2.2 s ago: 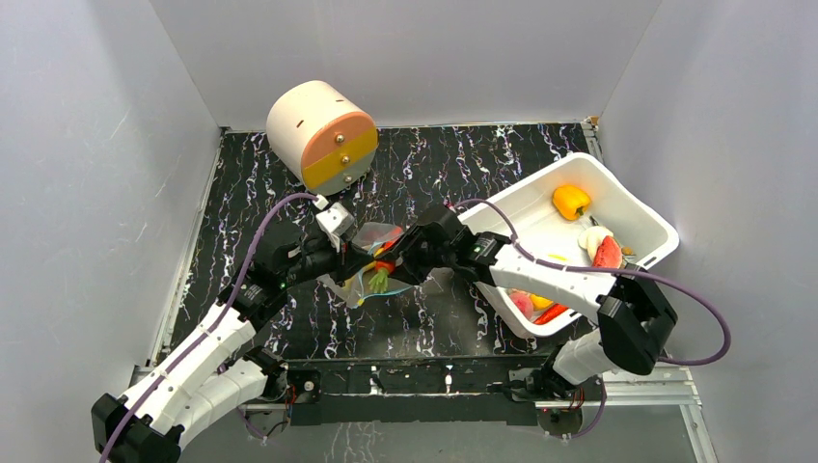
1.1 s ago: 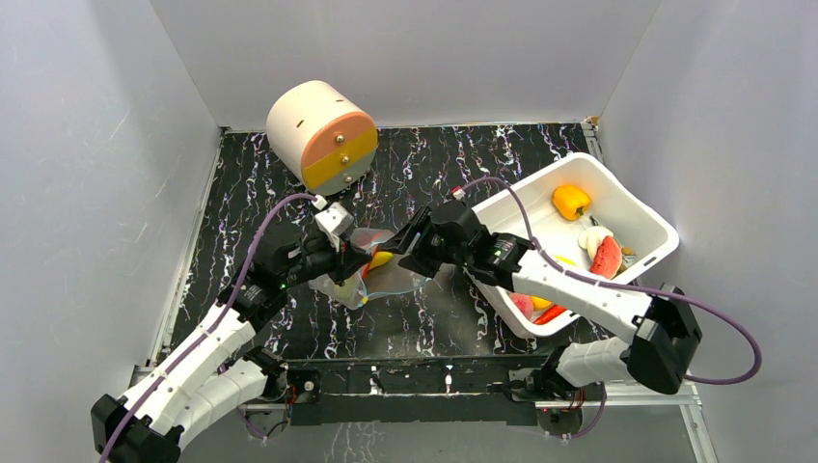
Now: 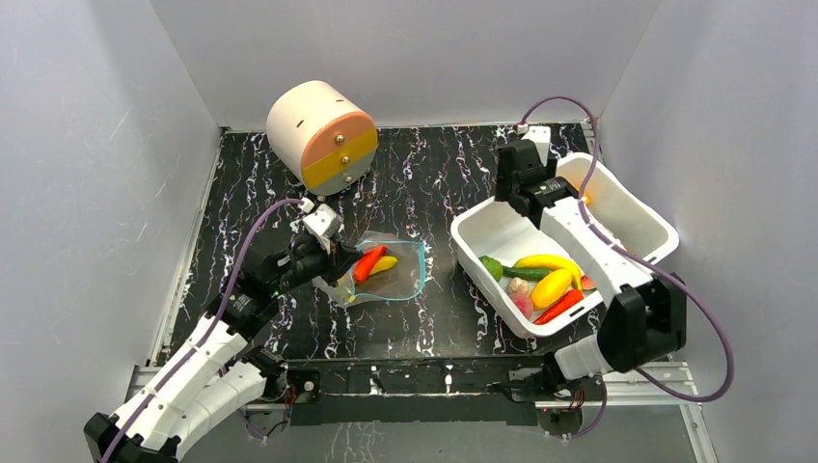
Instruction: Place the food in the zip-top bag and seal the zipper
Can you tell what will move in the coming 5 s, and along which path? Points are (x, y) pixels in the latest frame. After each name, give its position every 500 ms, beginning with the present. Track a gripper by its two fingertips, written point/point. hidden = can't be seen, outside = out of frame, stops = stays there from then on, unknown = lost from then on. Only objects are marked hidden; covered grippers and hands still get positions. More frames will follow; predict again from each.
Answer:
robot's right gripper: (512, 190)/(536, 192) (556, 190)/(584, 191) (560, 189)/(590, 183) (555, 197)/(585, 190) (547, 203)/(576, 196) (542, 197)/(564, 192) (550, 200)/(571, 196) (551, 198)/(574, 194) (554, 199)/(573, 197) (553, 208)/(570, 206) (557, 206)/(566, 205)

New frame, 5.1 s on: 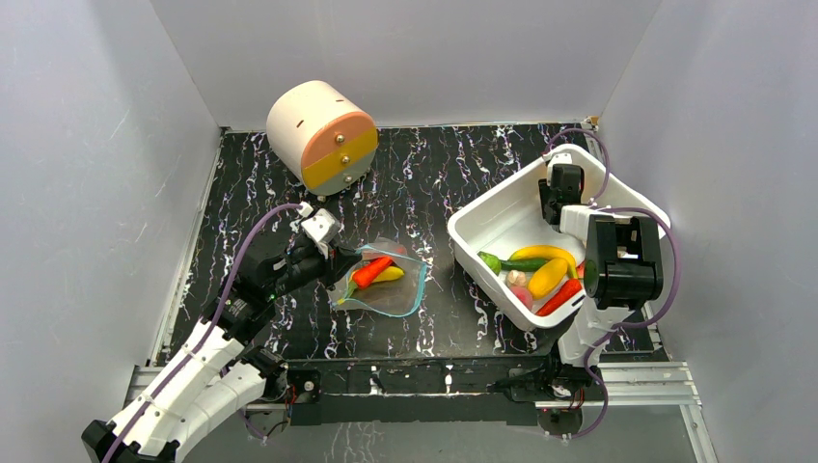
clear zip-top bag with blue zipper: (381, 278) (381, 278) (381, 278) (380, 275) (377, 269) (377, 260) (376, 259) (374, 264) (373, 269) (374, 274) (374, 277)
yellow-orange bell pepper: hidden hidden hidden (550, 175) (524, 162) (455, 188) (392, 245) (392, 265) (387, 279) (380, 284) (378, 286)
robot's left gripper: (361, 255)/(361, 255) (361, 255)/(361, 255) (361, 255)/(361, 255) (364, 255)/(364, 255) (364, 243)/(364, 243) (364, 229)/(364, 229) (364, 229)/(364, 229) (368, 234)/(368, 234) (363, 238)/(363, 238) (359, 247)/(359, 247) (359, 250)/(359, 250)
robot's right gripper: (556, 206)/(567, 205) (562, 207)/(563, 207) (562, 204)/(563, 204) (567, 193)/(568, 193) (533, 179)/(534, 179) (452, 209)/(452, 208) (409, 261)/(409, 260) (407, 266)/(408, 264) (392, 251)/(403, 240) (425, 198)/(446, 193) (488, 197)/(511, 199)

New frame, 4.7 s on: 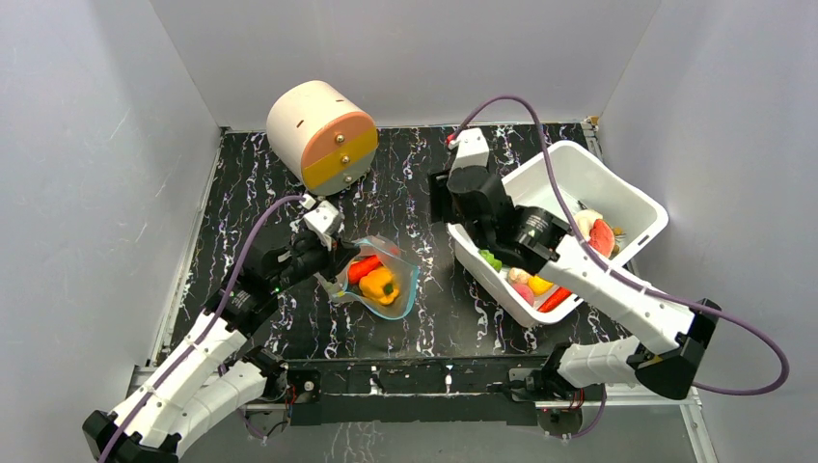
yellow banana: hidden (546, 252) (546, 252) (545, 252) (544, 251) (542, 244) (542, 240) (544, 240) (548, 232) (552, 214) (518, 183)
robot's right gripper: (433, 195)/(455, 190) (494, 202)/(517, 205) (548, 218)/(565, 236) (546, 222)/(560, 249) (539, 235)/(549, 257) (539, 233)/(545, 248) (537, 226)/(543, 240) (534, 232)/(539, 246) (536, 234)/(538, 242) (548, 215)/(552, 224) (529, 189)/(535, 197)

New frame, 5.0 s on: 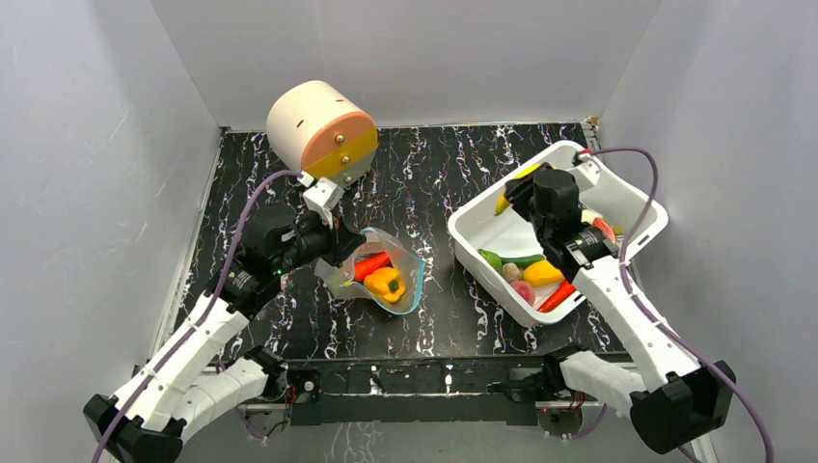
clear zip-top bag with blue zipper: (374, 271) (376, 265) (375, 265) (370, 267) (372, 270) (374, 271) (376, 273) (378, 277) (380, 283) stops
yellow banana: (521, 183) (450, 190) (394, 224) (384, 239) (379, 259) (375, 269) (369, 273) (366, 277) (364, 281) stops
robot's left gripper: (365, 237)/(365, 237) (368, 232)/(368, 232) (370, 232)/(370, 232) (372, 237)/(372, 237) (373, 239)/(373, 239) (373, 241)/(373, 241) (365, 241)/(365, 241) (368, 258)/(368, 258) stops
robot's right gripper: (511, 184)/(518, 190) (433, 199)/(440, 201) (381, 251)/(389, 246) (378, 268)/(384, 260) (374, 279)/(384, 263) (372, 279)/(377, 270) (377, 241)/(395, 230) (442, 185)/(466, 182) (515, 181)/(538, 183) (561, 204)/(577, 204) (576, 218)/(590, 218)

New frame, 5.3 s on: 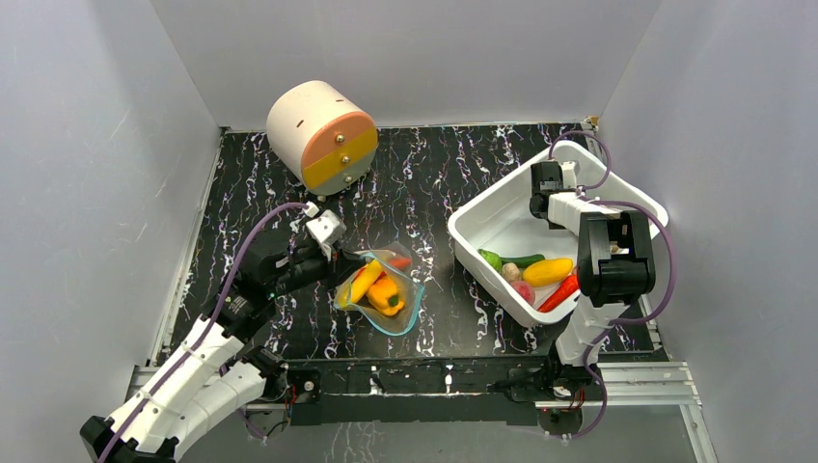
clear zip-top bag with blue zipper: (381, 288) (381, 288) (380, 288) (379, 285) (377, 277) (380, 274) (380, 271) (382, 270) (381, 274) (381, 279) (386, 286)
yellow-orange bell pepper: (385, 295) (385, 295) (385, 295) (385, 294) (388, 290) (393, 288) (397, 288) (401, 287) (398, 287) (394, 289) (391, 291)
white toy mushroom: hidden hidden hidden (542, 181) (500, 178) (426, 224) (389, 263) (391, 263) (384, 277) (379, 289) (378, 296)
robot's left gripper: (365, 261)/(365, 261) (365, 261)/(365, 261) (364, 260)/(364, 260) (365, 258)/(365, 258) (368, 243)/(368, 243) (372, 240)/(372, 240) (374, 238)/(374, 238) (378, 238)/(378, 238) (375, 243)/(375, 243) (371, 254)/(371, 254) (371, 268)/(371, 268)
robot's right gripper: (574, 225)/(585, 225) (576, 224)/(580, 224) (565, 201)/(569, 202) (548, 186)/(552, 187) (493, 192)/(496, 191) (426, 245)/(428, 242) (399, 273)/(401, 270) (401, 272)/(405, 266) (396, 257)/(408, 245) (418, 209)/(437, 200) (497, 182)/(517, 180)

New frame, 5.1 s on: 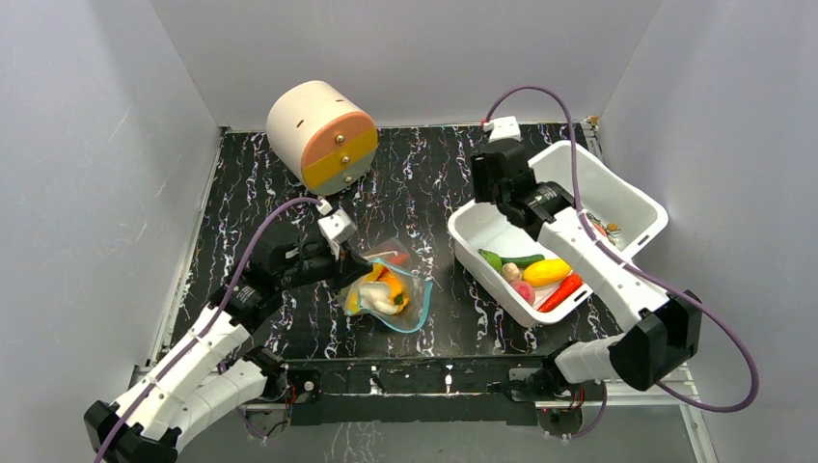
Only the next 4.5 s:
robot's right gripper: (484, 183)/(503, 180) (554, 185)/(571, 185) (569, 207)/(587, 205) (579, 229)/(598, 226) (578, 219)/(592, 217) (576, 210)/(586, 208) (576, 204)/(586, 202) (559, 204)/(568, 203) (556, 214)/(572, 219) (560, 215)/(570, 216)

